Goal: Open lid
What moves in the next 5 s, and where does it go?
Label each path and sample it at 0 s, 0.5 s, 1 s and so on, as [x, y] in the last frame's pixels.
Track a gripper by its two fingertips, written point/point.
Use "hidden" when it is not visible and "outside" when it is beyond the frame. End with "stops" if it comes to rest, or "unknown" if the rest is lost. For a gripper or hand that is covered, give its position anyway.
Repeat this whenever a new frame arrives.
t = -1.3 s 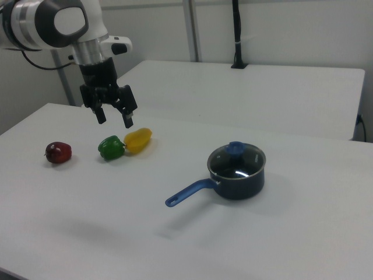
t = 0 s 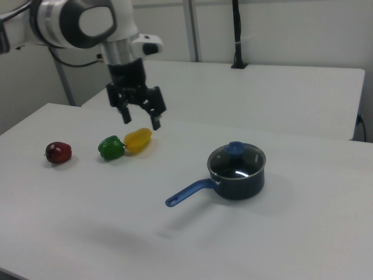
glass lid with blue knob: [237, 160] [237, 160] [237, 160] [237, 160] [237, 160] [237, 160] [237, 160] [237, 160] [238, 160] [236, 155] [232, 148]
gripper: [160, 128]/[134, 123] [226, 134]/[199, 126] [255, 145]/[228, 138] [253, 150]/[227, 143] [255, 152]/[231, 144] [250, 154]/[227, 146] [249, 154]/[230, 148] [250, 154]/[231, 148] [250, 153]/[233, 148] [249, 147]/[233, 142] [243, 138]/[227, 133]

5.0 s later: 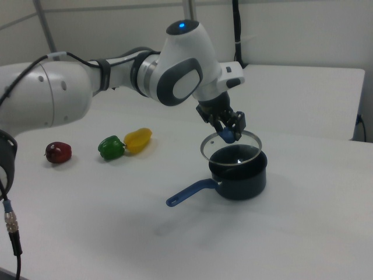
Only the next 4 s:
glass lid with blue knob: [231, 147] [250, 177] [269, 208] [287, 238] stops
gripper: [242, 138]/[226, 133] [275, 160]/[256, 154] [294, 206]/[273, 198] [301, 230]/[281, 222] [302, 231]/[282, 222] [303, 210]/[272, 198] [211, 137]/[185, 131] [134, 119]/[110, 115] [122, 127]/[98, 122]

